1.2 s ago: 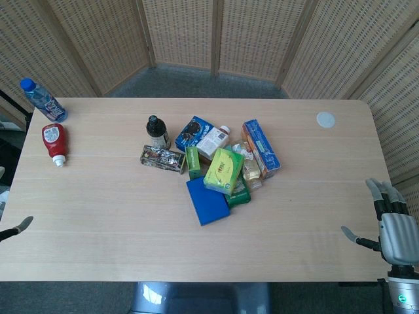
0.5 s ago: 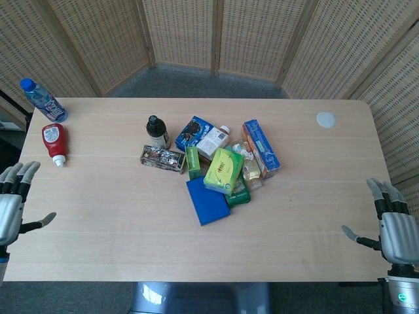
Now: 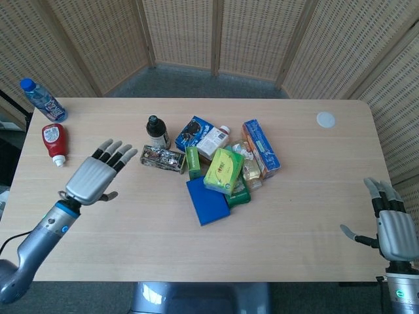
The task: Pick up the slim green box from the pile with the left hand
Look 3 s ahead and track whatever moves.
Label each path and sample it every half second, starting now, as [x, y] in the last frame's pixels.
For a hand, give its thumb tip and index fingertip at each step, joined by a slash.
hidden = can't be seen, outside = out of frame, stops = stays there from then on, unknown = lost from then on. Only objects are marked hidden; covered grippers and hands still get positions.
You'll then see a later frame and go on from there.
slim green box: [193, 162] [193, 162] [193, 162] [193, 162] [193, 164] [193, 165] [195, 147]
left robot hand: [116, 194]/[136, 151] [159, 176]/[187, 145] [180, 170]/[201, 145] [187, 172]/[209, 145] [187, 172]/[206, 152] [187, 170]/[201, 158] [185, 154]/[201, 140]
right robot hand: [342, 226]/[366, 179] [346, 223]/[372, 177] [350, 222]/[378, 176] [353, 221]/[384, 175] stops

